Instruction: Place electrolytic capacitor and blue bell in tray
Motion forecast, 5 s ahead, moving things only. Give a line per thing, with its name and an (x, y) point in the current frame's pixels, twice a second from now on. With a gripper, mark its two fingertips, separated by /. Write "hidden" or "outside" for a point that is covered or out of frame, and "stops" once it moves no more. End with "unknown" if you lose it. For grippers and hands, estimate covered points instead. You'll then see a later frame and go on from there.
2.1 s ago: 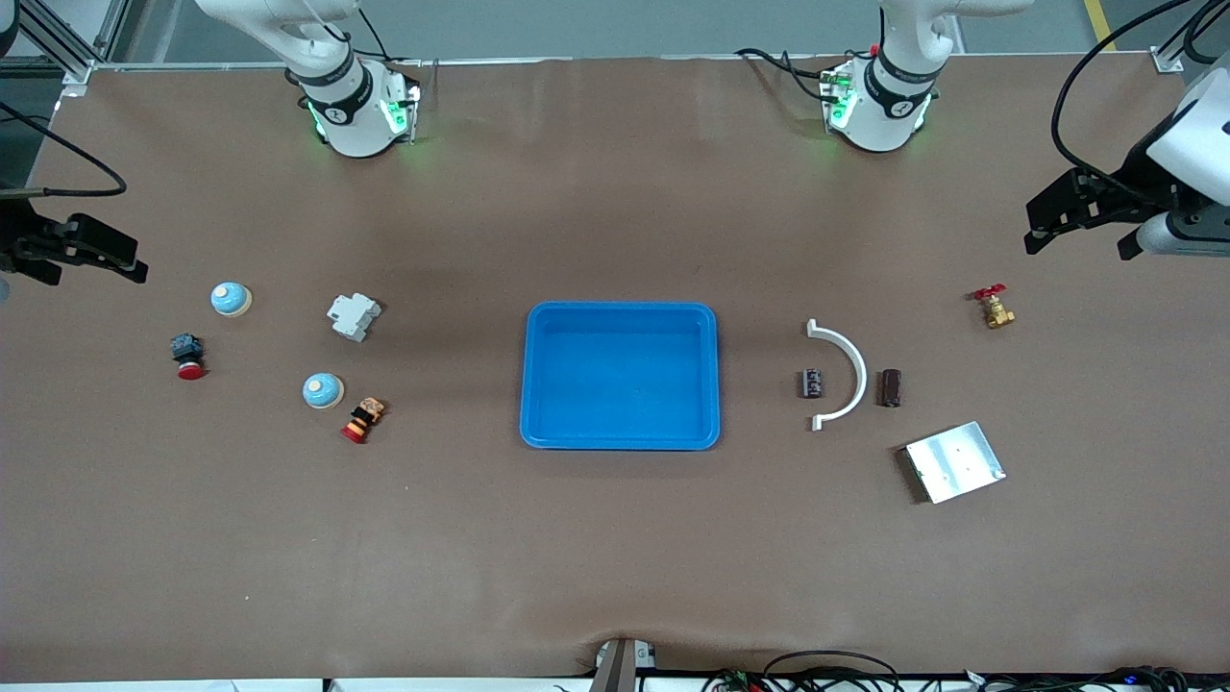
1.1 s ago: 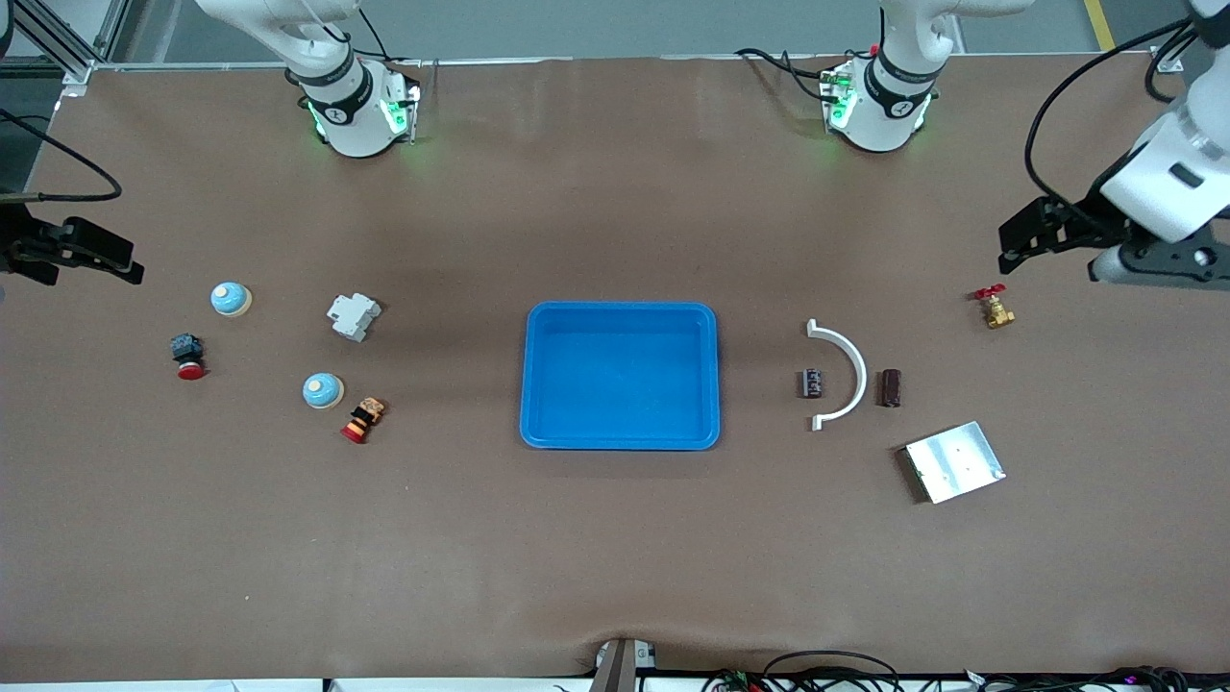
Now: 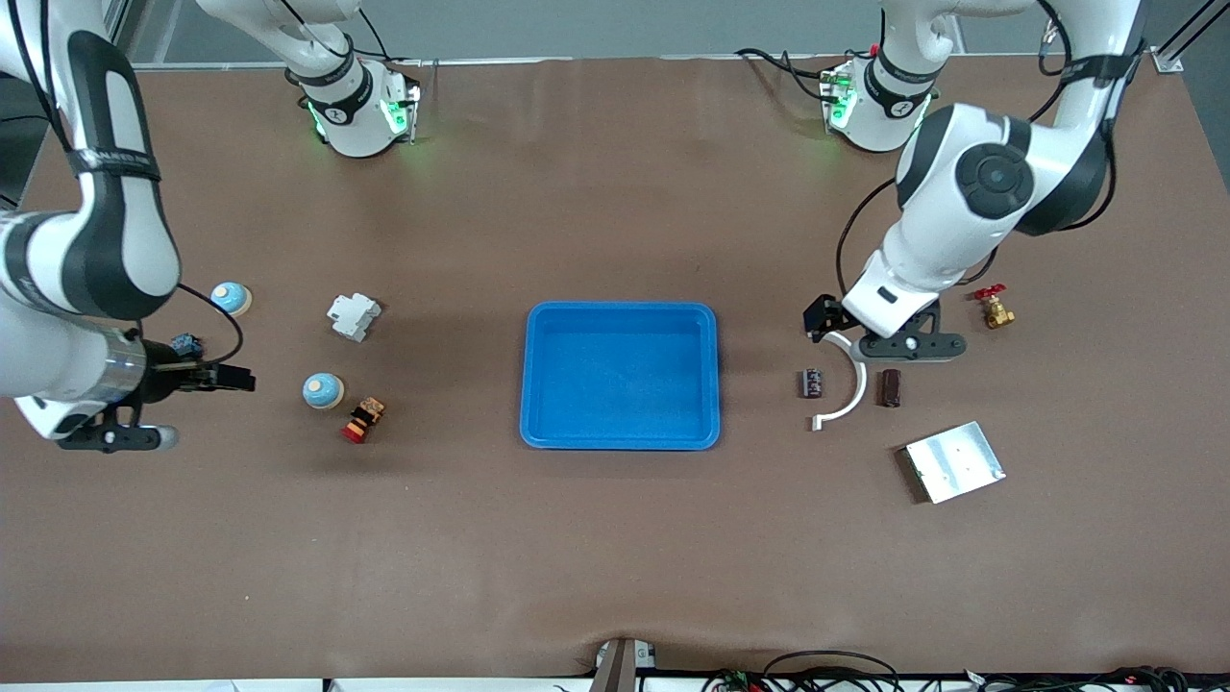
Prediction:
light blue bell: (323, 390) (323, 390) (323, 390) (323, 390) (323, 390) (323, 390) (323, 390) (324, 390) (331, 394) (413, 393) (495, 384)
robot's left gripper: (817, 338)/(877, 337) (800, 354)/(856, 354) (784, 373)/(838, 375) (781, 382)/(832, 386) (781, 383)/(831, 387) (783, 383)/(833, 387) (791, 386)/(823, 387) (798, 388)/(817, 388) (793, 388)/(812, 387) (748, 368)/(767, 366) (699, 350)/(717, 347)
robot's right gripper: (191, 384)/(249, 384) (242, 391)/(295, 390) (268, 401)/(319, 400) (278, 396)/(327, 396) (288, 393)/(336, 392) (290, 393)/(337, 392) (293, 392)/(340, 391) (304, 393)/(336, 392) (303, 393)/(336, 392) (412, 398)/(448, 402) (467, 386)/(501, 391)

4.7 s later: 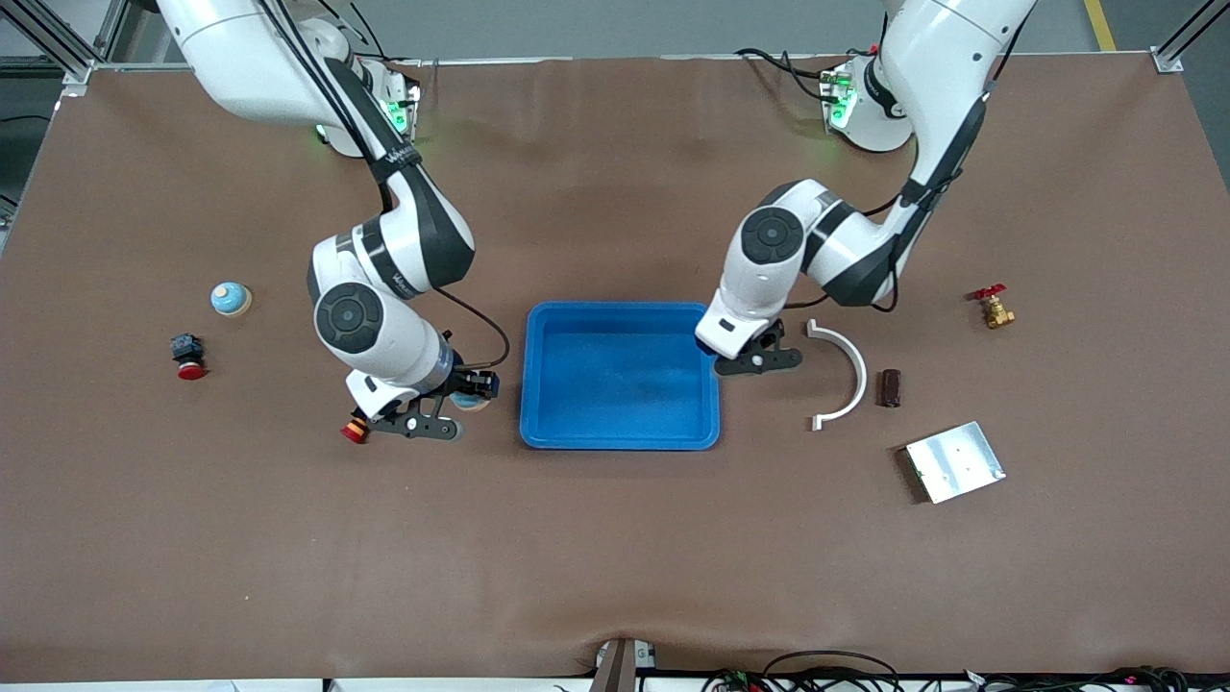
light blue bell: (469, 390) (520, 378) (551, 370) (561, 371) stops
robot's left gripper: (722, 357)/(740, 355) (687, 349)/(704, 344) (677, 349)/(694, 344) (672, 346)/(690, 343) (667, 349)/(695, 344) (659, 361)/(707, 351) (698, 386)/(748, 379) (760, 400)/(813, 396) (807, 394)/(860, 395) (838, 386)/(890, 391) (868, 381)/(919, 389)
robot's right gripper: (450, 390)/(486, 394) (496, 382)/(530, 386) (538, 361)/(572, 365) (532, 361)/(577, 368) (501, 366)/(550, 377) (349, 383)/(400, 401) (215, 363)/(267, 378) (151, 345)/(201, 349) (164, 320)/(210, 321) (180, 311)/(225, 310) (195, 303)/(238, 303)

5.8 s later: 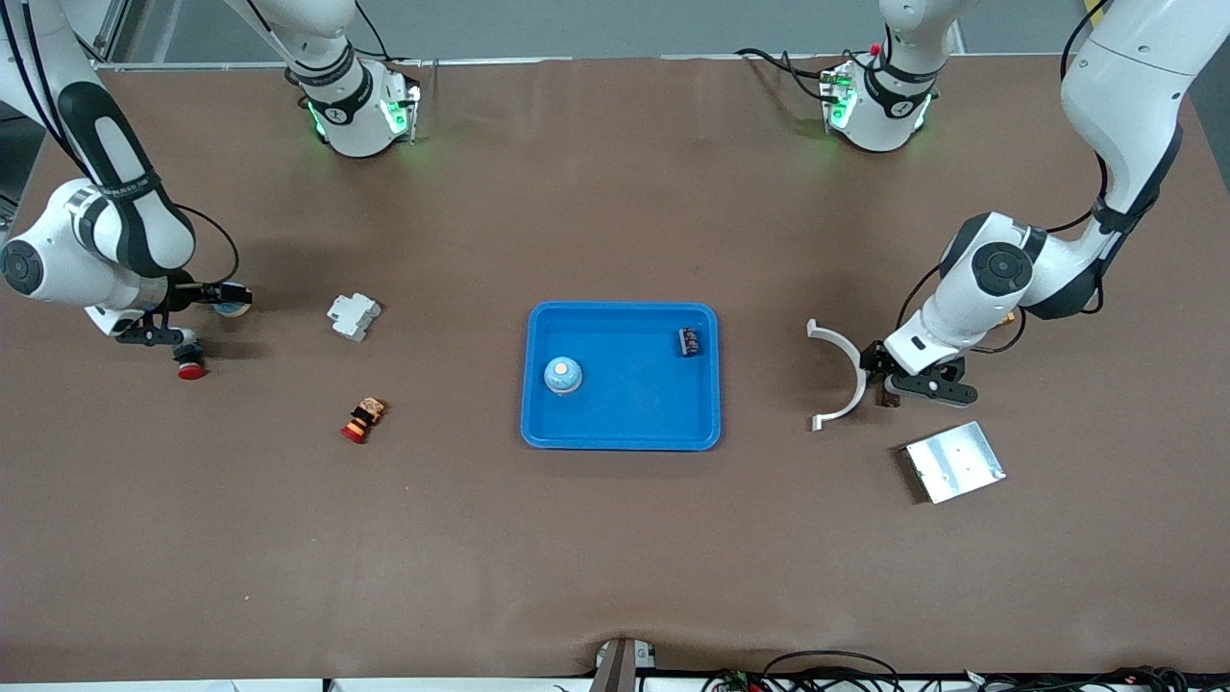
light blue bell: (231, 298) (250, 317) (269, 335) (312, 351) (498, 344) (553, 358) hidden hidden hidden hidden (569, 338)
robot's left gripper: (870, 378)/(921, 388) (870, 383)/(916, 393) (884, 391)/(900, 395) (892, 394)/(909, 396) (843, 393)/(860, 394) (755, 383)/(772, 382) (706, 388)/(723, 386) (686, 389)/(702, 387) (682, 393)/(698, 392) stops
robot's right gripper: (208, 297)/(247, 298) (218, 289)/(245, 289) (180, 318)/(211, 316) (291, 349)/(324, 341) (491, 334)/(528, 332) (530, 355)/(566, 358) (547, 343)/(582, 345) (554, 329)/(589, 331) (549, 328)/(587, 331) (527, 327)/(577, 332) (391, 354)/(444, 366)

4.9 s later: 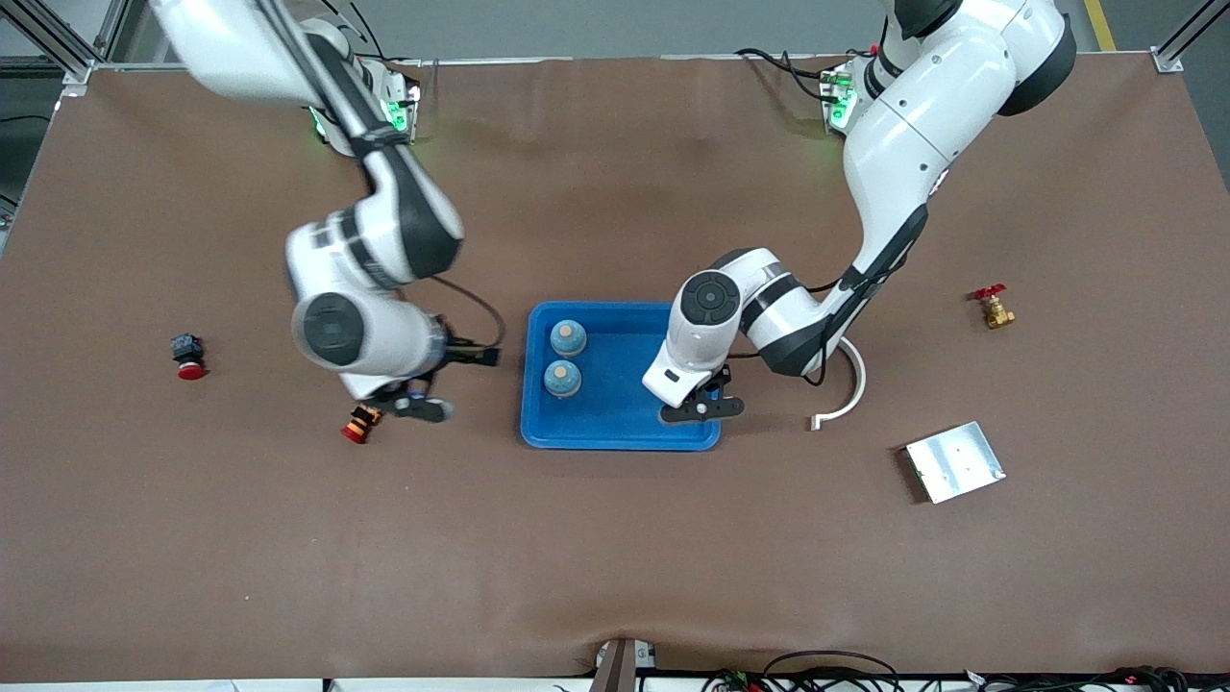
robot's left gripper: (674, 396)/(690, 394) (668, 394)/(690, 392) (661, 402)/(711, 396) (712, 409)/(768, 404) (830, 419)/(890, 420) (917, 430)/(979, 438) (958, 418)/(1024, 431) (999, 370)/(1072, 381) (982, 332)/(1059, 341) (979, 276)/(1060, 286) (980, 259)/(1062, 266)
robot's right gripper: (430, 344)/(483, 356) (249, 354)/(307, 367) (146, 330)/(210, 340) (114, 307)/(182, 316) (104, 304)/(172, 314) (98, 303)/(167, 312) (95, 289)/(165, 299) (102, 274)/(175, 280) (47, 266)/(124, 272) (37, 272)/(115, 276) (35, 272)/(114, 276)

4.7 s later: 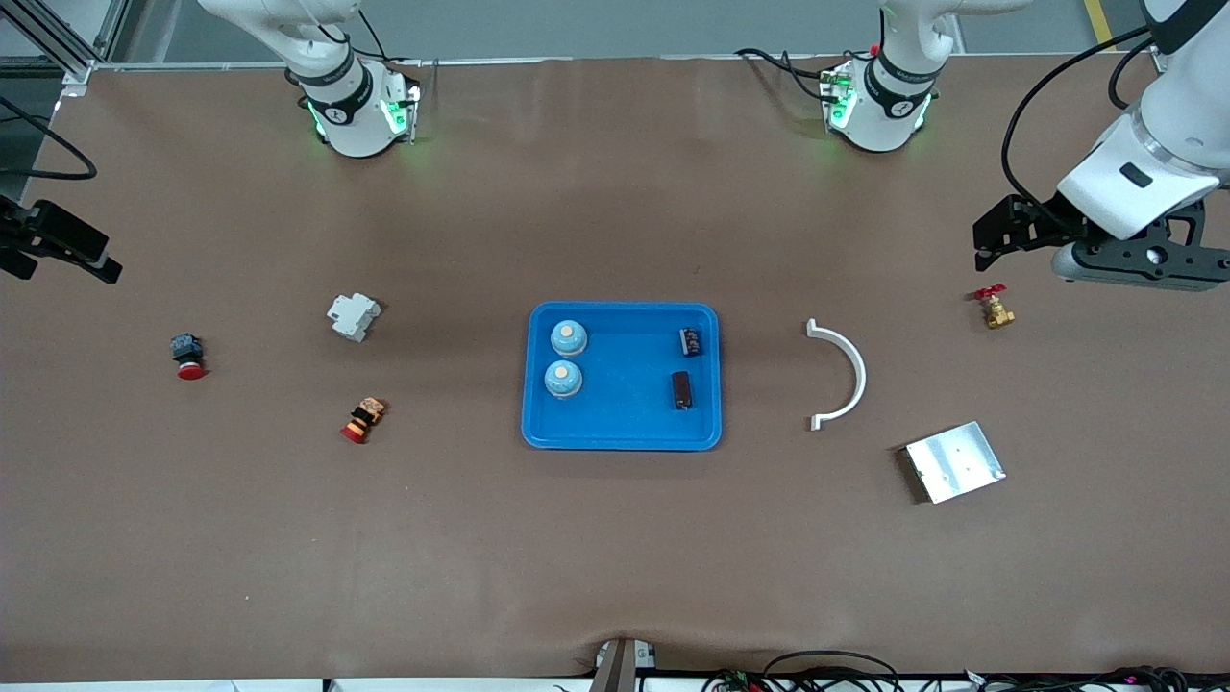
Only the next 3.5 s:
robot's left gripper: (980, 267)/(1062, 276) (983, 259)/(1064, 264) (1007, 261)/(1088, 263) (1008, 262)/(1090, 264) (1008, 262)/(1090, 265) (1007, 263)/(1089, 266) (1006, 263)/(1087, 265) (997, 262)/(1079, 266)
robot's right gripper: (36, 272)/(115, 276) (35, 272)/(114, 276) (37, 270)/(115, 274) (31, 268)/(110, 273) (14, 259)/(93, 266) stops

